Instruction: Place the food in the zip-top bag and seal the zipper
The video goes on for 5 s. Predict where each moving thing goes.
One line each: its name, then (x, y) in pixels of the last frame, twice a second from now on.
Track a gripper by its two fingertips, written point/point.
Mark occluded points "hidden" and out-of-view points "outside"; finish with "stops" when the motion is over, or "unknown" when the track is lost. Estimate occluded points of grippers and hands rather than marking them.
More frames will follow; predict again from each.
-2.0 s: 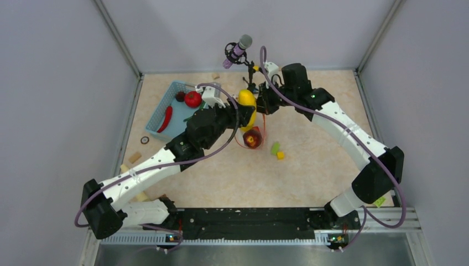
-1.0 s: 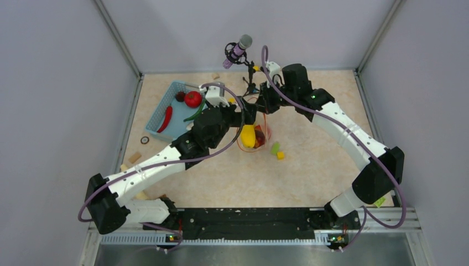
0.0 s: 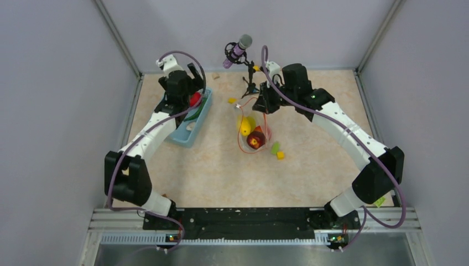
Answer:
yellow mango: (245, 127) (245, 127) (245, 127) (245, 127) (245, 127) (244, 129) hidden hidden hidden (259, 124) (261, 122)
red tomato: (193, 99) (193, 99) (193, 99) (192, 99) (191, 94) (215, 88) (258, 117) (256, 128) stops
pinkish red fruit: (262, 133) (262, 133) (262, 133) (262, 133) (262, 133) (263, 134) (265, 135) (266, 135) (268, 136) (270, 135) (274, 132)
robot's left gripper: (179, 85)/(198, 76) (178, 96)/(195, 89) (181, 100)/(198, 93) (186, 102)/(198, 97) (181, 93)/(194, 88) (209, 86)/(223, 84) (257, 112)/(264, 130) (253, 118)/(259, 137) (246, 110)/(256, 132) (239, 101)/(254, 122) (240, 92)/(260, 108)

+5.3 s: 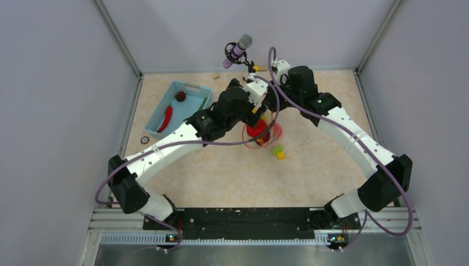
yellow mango: (262, 120) (264, 117) (264, 113) (251, 119) (238, 125) (250, 126) (256, 126) (255, 126) (254, 124) stops
red tomato: (256, 129) (258, 125) (256, 120) (252, 120) (248, 120) (259, 129) (264, 133) (263, 132) (262, 130) stops
clear zip-top bag with orange zipper: (262, 128) (263, 125) (263, 121) (257, 122) (251, 123) (254, 129) stops
dark red and yellow apple: (262, 137) (263, 136) (262, 134) (255, 134) (248, 134) (252, 143) stops
pinkish red fruit: (276, 131) (275, 133) (275, 134) (256, 136) (237, 139) (259, 147) (270, 151) (269, 150) (269, 147) stops
robot's left gripper: (238, 95)/(257, 110) (237, 92)/(255, 105) (243, 96)/(248, 100) (246, 100)/(246, 100) (235, 96)/(235, 96) (222, 89)/(246, 94) (181, 81)/(203, 76) (174, 99)/(191, 93) (173, 99)/(187, 93) (174, 101)/(183, 96) (175, 100)/(181, 97)
robot's right gripper: (263, 103)/(263, 103) (267, 103)/(267, 103) (273, 99)/(273, 99) (266, 101)/(266, 101) (260, 109)/(260, 109) (259, 112)/(259, 112) (260, 109)/(260, 109) stops

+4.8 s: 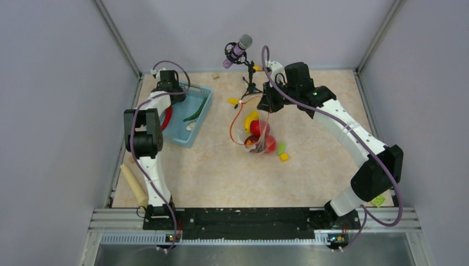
small dark red round fruit: (180, 96) (180, 96) (180, 96) (180, 96) (180, 96) (180, 96) (181, 96) (182, 95) (183, 96) (201, 82) (241, 99)
robot's left gripper: (174, 101)/(182, 96) (180, 100)/(181, 99) (182, 100)/(182, 100) (175, 100)/(183, 96) (174, 94)/(180, 90) (174, 93)/(178, 91) (174, 94)/(177, 92) (178, 91)/(178, 91) (176, 93)/(176, 93) (193, 76)/(193, 76) (238, 92)/(238, 92)

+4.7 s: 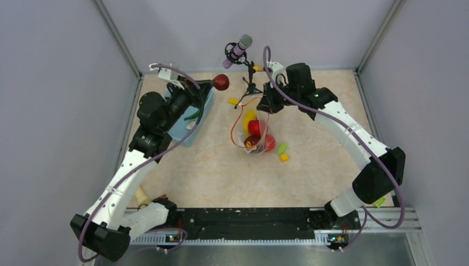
small dark red round fruit: (221, 82) (258, 114) (256, 124) (254, 131) stops
robot's left gripper: (212, 80)/(212, 80) (253, 109)/(253, 109) (252, 110)/(257, 117) (239, 98)/(257, 116) (197, 80)/(221, 82) (175, 96)/(195, 92) (168, 117)/(187, 114) (164, 118)/(183, 117) (164, 117)/(180, 115) (173, 117)/(179, 116) (175, 119)/(179, 118)

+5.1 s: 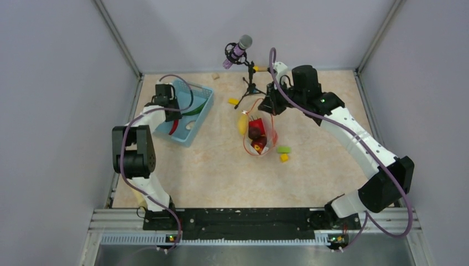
red chili pepper: (174, 121) (179, 107) (228, 97) (261, 125) (268, 134) (266, 126) (261, 128) (259, 135) (262, 138) (262, 137) (259, 136)
robot's left gripper: (174, 117)/(179, 116) (180, 105)/(184, 104) (227, 100)/(231, 102) (263, 122)/(265, 128) (271, 132)/(271, 138) (266, 123)/(267, 129) (257, 126)/(259, 131) (254, 122)/(259, 143) (253, 118)/(260, 142) (242, 126)/(258, 136) (244, 139)/(246, 140)

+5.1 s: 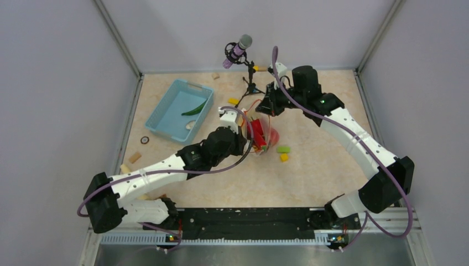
small dark red round fruit: hidden hidden (253, 136) (253, 136) (252, 138) (245, 133) (240, 128) (244, 134) stops
pinkish red fruit: (271, 137) (270, 140) hidden hidden hidden hidden (249, 148) (257, 152) (260, 152) (263, 151) (265, 150)
robot's left gripper: (244, 139)/(246, 140) (234, 133)/(239, 134) (240, 138)/(246, 139) (241, 134)/(246, 135) (246, 139)/(246, 139) (239, 124)/(239, 124) (239, 120)/(239, 120) (235, 121)/(247, 122) (189, 95)/(211, 92) (176, 92)/(196, 93) (187, 102)/(203, 105)

